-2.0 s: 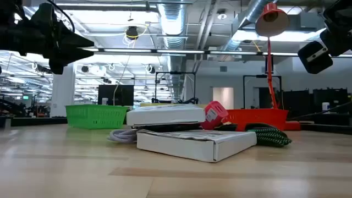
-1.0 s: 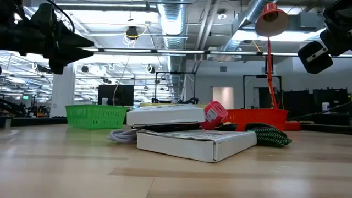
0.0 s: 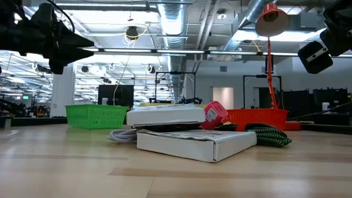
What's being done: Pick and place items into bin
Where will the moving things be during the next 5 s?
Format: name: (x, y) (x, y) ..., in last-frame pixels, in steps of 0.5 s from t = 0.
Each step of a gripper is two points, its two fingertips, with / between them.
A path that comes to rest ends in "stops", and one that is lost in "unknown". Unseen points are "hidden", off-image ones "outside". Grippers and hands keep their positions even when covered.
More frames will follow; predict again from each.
robot's right gripper: (338, 14)/(329, 20) (338, 14)/(329, 21) (338, 14)/(329, 21) (338, 14)/(329, 20) (338, 14)/(329, 21) (338, 14)/(329, 21) outside outside outside outside outside/(236, 1)

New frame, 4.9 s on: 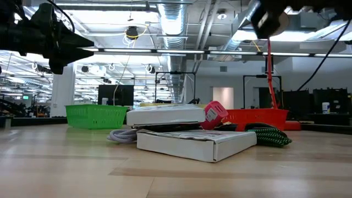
robot's right gripper: outside (234, 18)/(232, 26) (233, 43)/(233, 51) (226, 15)/(224, 25) outside/(219, 20) outside/(221, 31) (217, 26)/(222, 62) (215, 37)/(224, 70) (207, 56)/(219, 91) (189, 51)/(203, 89) (194, 70)/(210, 104)

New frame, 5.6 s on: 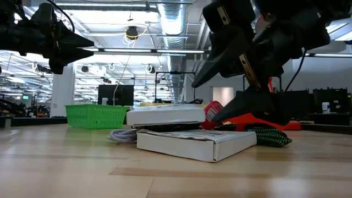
small white product box with cable picture: (166, 115) (166, 115) (166, 115) (166, 115) (166, 115) (167, 115) (167, 115) (166, 115) (164, 113) (164, 108) (164, 103)
flat white cardboard box with label: (196, 144) (196, 144) (196, 144) (196, 144) (194, 145) (183, 149) stops
green and black braided cable: (245, 136) (245, 136) (245, 136) (245, 136) (243, 136) (235, 138) stops
robot's right gripper: (195, 86)/(213, 118) (192, 83)/(211, 115) (190, 80)/(209, 113) (185, 73)/(204, 106) (188, 78)/(207, 111) (178, 92)/(199, 126) (177, 92)/(198, 126) (180, 97)/(195, 122) (182, 104)/(190, 116) (185, 108)/(186, 110) (183, 97)/(184, 98)

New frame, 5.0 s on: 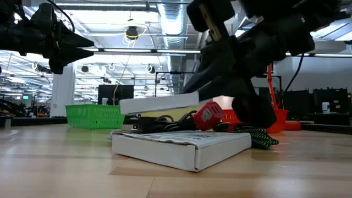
small white product box with cable picture: (164, 103) (163, 65) (201, 55) (238, 79) (246, 86) (254, 92) (261, 101) (261, 113) (262, 121) stops
red plastic basket: (255, 120) (255, 120) (255, 120) (255, 120) (255, 120) (255, 120) (257, 120) (263, 121) stops
robot's right gripper: (183, 97)/(184, 98) (185, 62)/(185, 63) (221, 52)/(221, 52) (253, 76)/(253, 77) (267, 90)/(267, 90) (276, 91)/(277, 91) (275, 91)/(276, 91) (269, 89)/(270, 90) (259, 86)/(260, 87) (245, 70)/(245, 72) (252, 51)/(247, 54)

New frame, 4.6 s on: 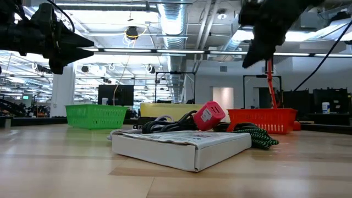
flat white cardboard box with label: (182, 149) (182, 149) (182, 149) (182, 149) (182, 149) (182, 149) (182, 149) (177, 148) (168, 147) (159, 146) (181, 124)
bundled black cable: (168, 128) (168, 128) (168, 128) (168, 128) (168, 128) (168, 128) (168, 128) (166, 128) (164, 128) (161, 128) (161, 128)
robot's right gripper: (244, 64)/(243, 66) (249, 54)/(243, 56) (235, 67)/(227, 69) (235, 81)/(222, 80) (264, 97)/(246, 94) (254, 90)/(237, 86) (241, 89)/(224, 85) (217, 149)/(202, 140) (211, 175)/(198, 165) (182, 197)/(182, 196) (213, 165)/(213, 165)

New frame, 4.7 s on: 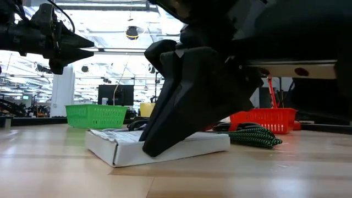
flat white cardboard box with label: (158, 146) (197, 110) (208, 62) (222, 55) (238, 68) (251, 83) (254, 96) (255, 101) (255, 107) (256, 111) (258, 115)
robot's right gripper: outside (219, 117)/(218, 117) (209, 52)/(209, 52) (206, 46)/(206, 45) (225, 71)/(225, 71) (236, 81)/(236, 81) (238, 96)/(238, 96) (241, 100)/(241, 100) (242, 101)/(242, 100) (246, 101)/(246, 101) (246, 101)/(247, 100)

